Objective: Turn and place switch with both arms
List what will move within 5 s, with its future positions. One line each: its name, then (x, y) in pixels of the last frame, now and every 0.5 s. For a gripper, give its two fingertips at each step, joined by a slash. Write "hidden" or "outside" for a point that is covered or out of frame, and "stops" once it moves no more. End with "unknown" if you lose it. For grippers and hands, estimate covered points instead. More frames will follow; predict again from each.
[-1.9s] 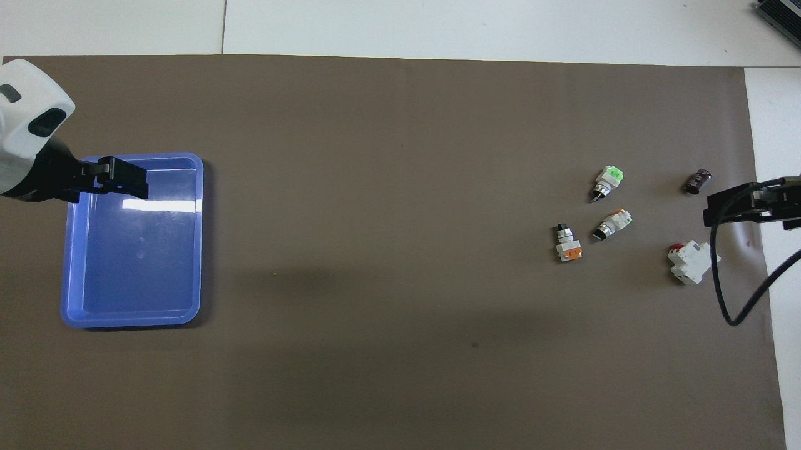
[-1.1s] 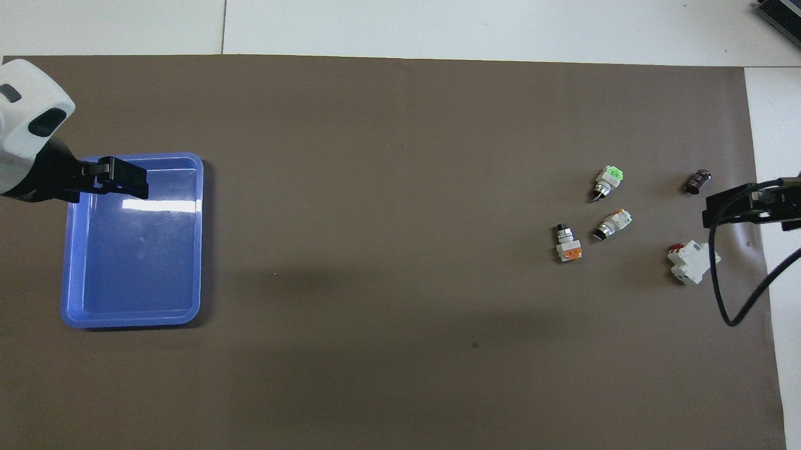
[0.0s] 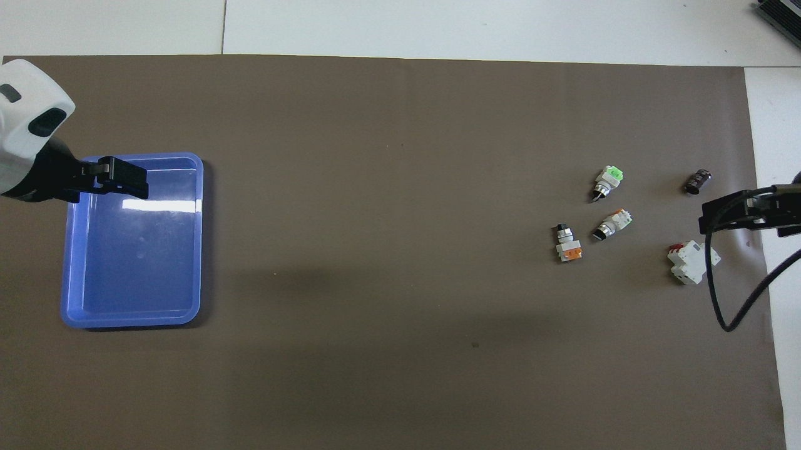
white and orange rotary switch with black knob: (568, 244) (568, 244) (568, 244) (568, 244) (568, 244) (568, 244) (568, 244) (568, 243) (567, 247) (546, 220) (463, 192)
robot's right gripper: (779, 228)/(705, 226) (775, 226)/(702, 223) (766, 229)/(695, 226) (716, 223)/(655, 221) (657, 226)/(602, 228) (597, 225)/(554, 236) (584, 235)/(545, 248) (585, 240)/(548, 254) (574, 252)/(558, 258) (562, 222)/(550, 237) (464, 189)/(452, 208)

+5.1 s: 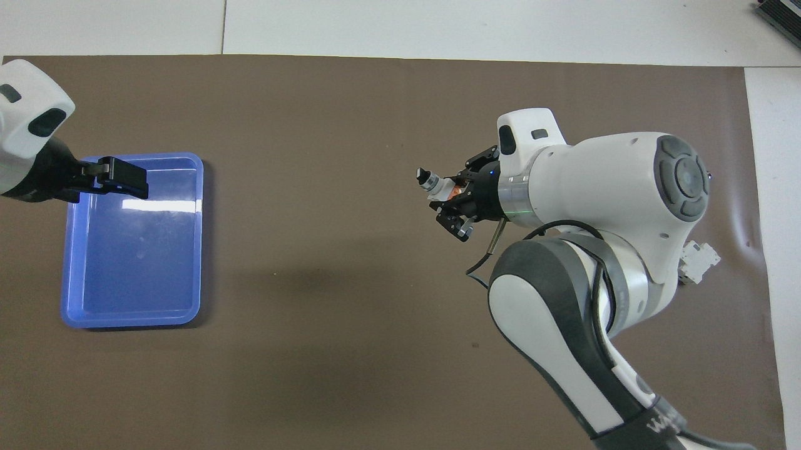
white and orange rotary switch with black knob: (438, 186) (371, 192) (344, 198) (335, 200) (335, 199) (333, 198) (333, 198) (333, 198) (332, 200) stops
robot's left gripper: (142, 190)/(77, 195) (149, 189)/(86, 195) (213, 182)/(166, 201) (253, 173)/(227, 204) (274, 167)/(259, 193) (313, 178)/(300, 198) (313, 187)/(303, 201) (310, 192)/(306, 198) (309, 194)/(306, 198) (312, 199)/(309, 203) (313, 200)/(310, 205)
robot's right gripper: (444, 185)/(433, 206) (376, 185)/(369, 211) (347, 188)/(340, 215) (346, 187)/(338, 215) (347, 185)/(340, 213) (343, 184)/(336, 213) (343, 184)/(336, 213) (344, 185)/(336, 213) (343, 186)/(336, 214) (345, 191)/(338, 218) (345, 193)/(338, 220)

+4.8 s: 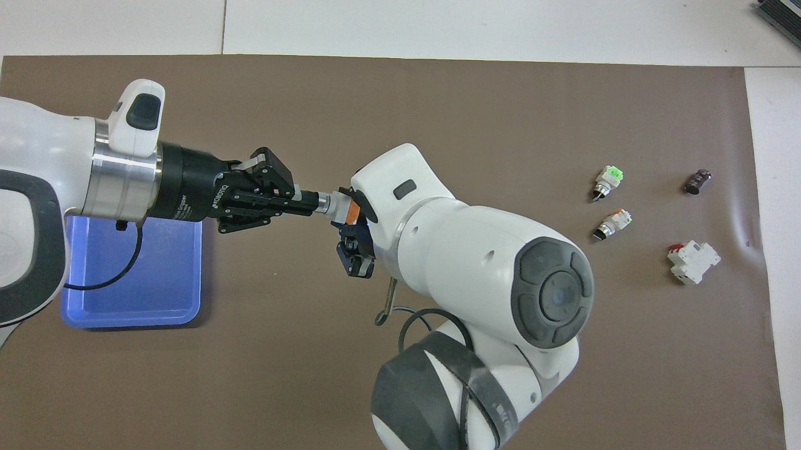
white and orange rotary switch with black knob: (333, 206) (337, 201) (338, 198) (339, 194) (340, 193) (340, 192) (333, 181) (302, 168) (240, 180) (161, 205) (117, 225)
robot's left gripper: (313, 200)/(309, 205) (316, 195)/(314, 201) (319, 188)/(318, 195) (318, 182)/(319, 190) (318, 180)/(320, 187) (317, 179)/(319, 186) (312, 171)/(313, 178) (291, 162)/(293, 169) (226, 173)/(227, 180) (137, 199)/(135, 205) (98, 218)/(94, 222)
robot's right gripper: (345, 193)/(338, 220) (349, 190)/(342, 217) (351, 185)/(344, 213) (352, 182)/(344, 209) (352, 181)/(345, 208) (352, 180)/(345, 207) (350, 169)/(333, 218) (362, 160)/(339, 223) (482, 105)/(447, 159) (573, 101)/(527, 143) (655, 138)/(592, 156)

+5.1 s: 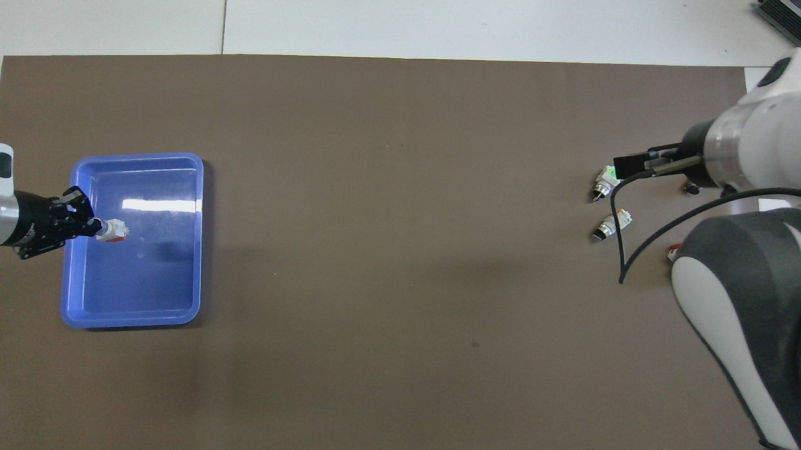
white and orange rotary switch with black knob: (109, 230) (98, 248) (91, 259) stops
robot's left gripper: (94, 224)/(90, 228) (72, 248)/(68, 251) (76, 256)/(72, 259) (76, 243)/(58, 255) (98, 203)/(68, 215) (181, 200)/(149, 204) (164, 184)/(128, 188) (146, 176)/(108, 177) (140, 167)/(71, 165) (140, 147)/(70, 146) (137, 146)/(67, 142)
robot's right gripper: (688, 151)/(622, 163) outside/(737, 212) (797, 220)/(725, 215) (796, 221)/(725, 217) stops

